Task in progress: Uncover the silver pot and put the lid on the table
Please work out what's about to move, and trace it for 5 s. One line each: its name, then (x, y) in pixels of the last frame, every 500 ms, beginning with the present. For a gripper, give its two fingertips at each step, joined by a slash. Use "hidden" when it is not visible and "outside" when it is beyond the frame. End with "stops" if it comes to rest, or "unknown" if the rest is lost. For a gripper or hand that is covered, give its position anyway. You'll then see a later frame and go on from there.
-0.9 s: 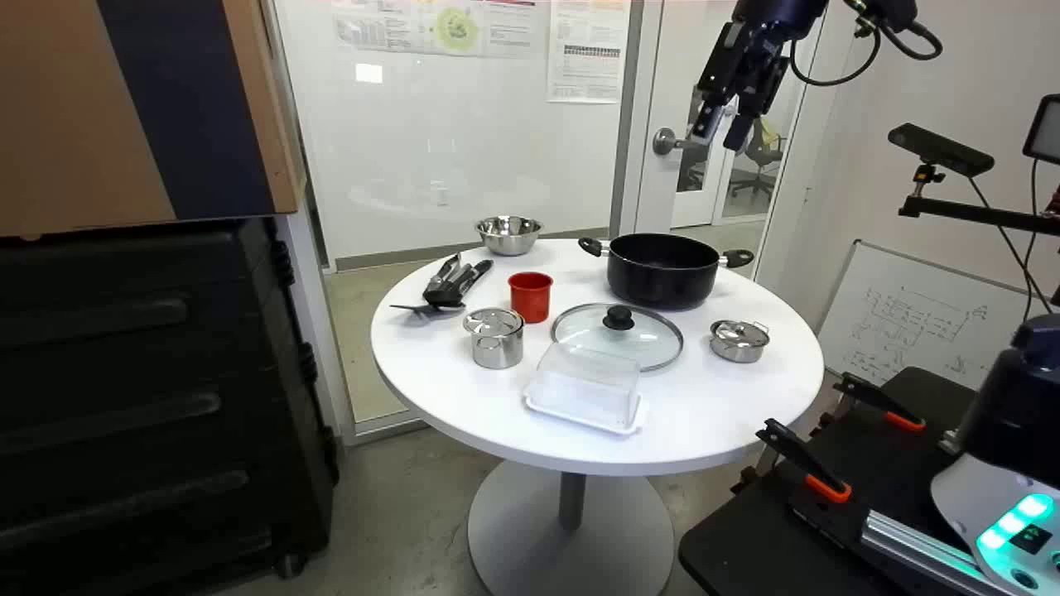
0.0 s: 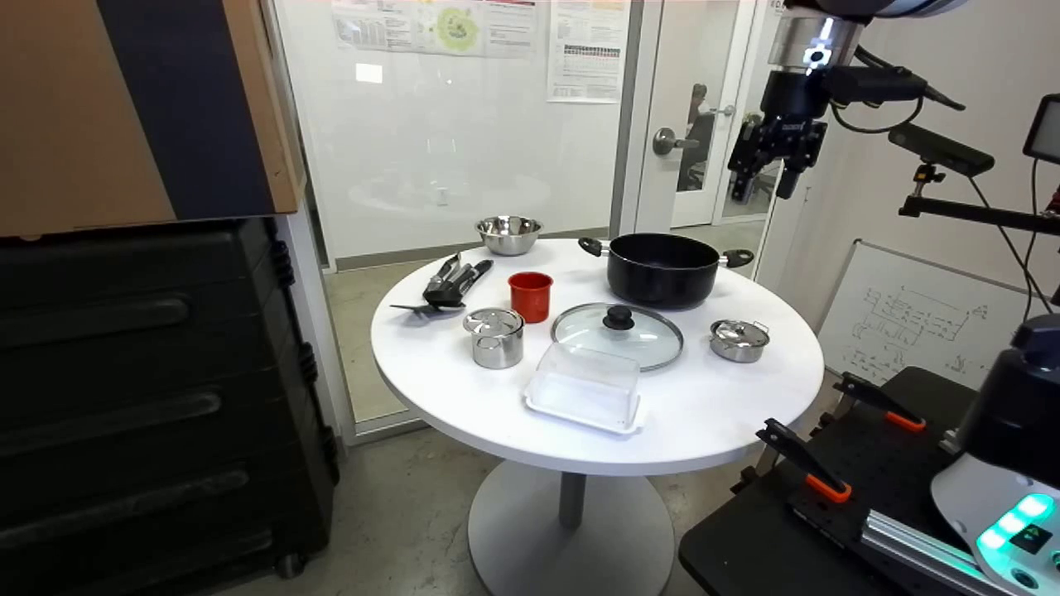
gripper: (780, 197)/(739, 204) (784, 243)/(742, 250) (773, 240)/(731, 246) (777, 263)/(732, 268) (777, 286)/(732, 293) (773, 302)/(729, 310) (766, 314)/(723, 322) (766, 317)/(724, 325) (765, 320)/(726, 328) (752, 326)/(737, 329) (747, 324)/(739, 326)

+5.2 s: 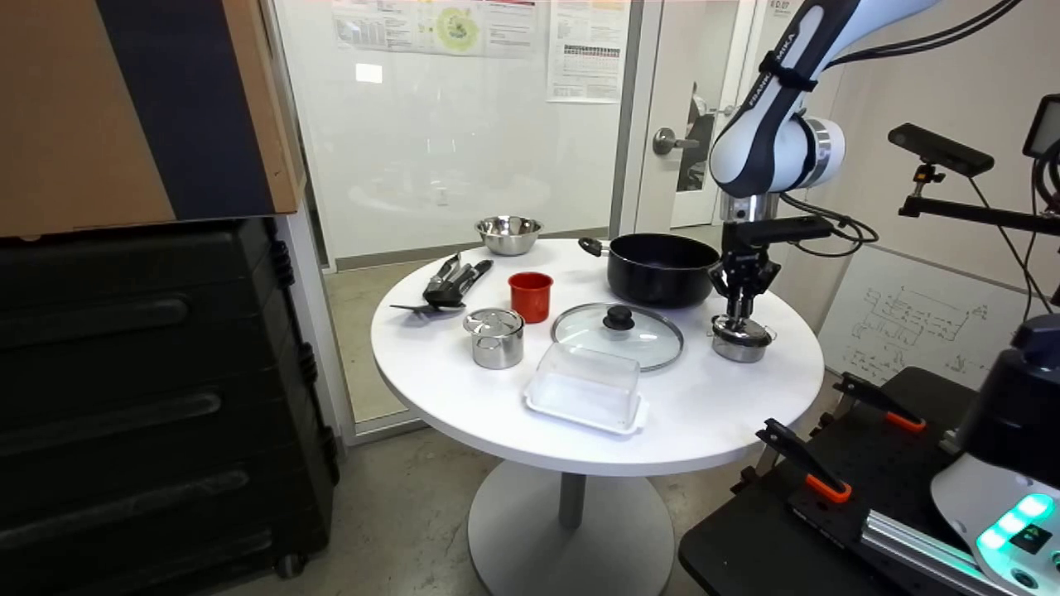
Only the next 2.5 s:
small silver pot lid: (740, 329) (736, 308) (734, 331) (732, 354) (730, 372) (729, 381)
gripper: (744, 317)/(735, 318) (741, 296)/(732, 297) (737, 322)/(730, 324) (733, 342)/(727, 345) (732, 362)/(726, 366) (735, 358)/(713, 374)

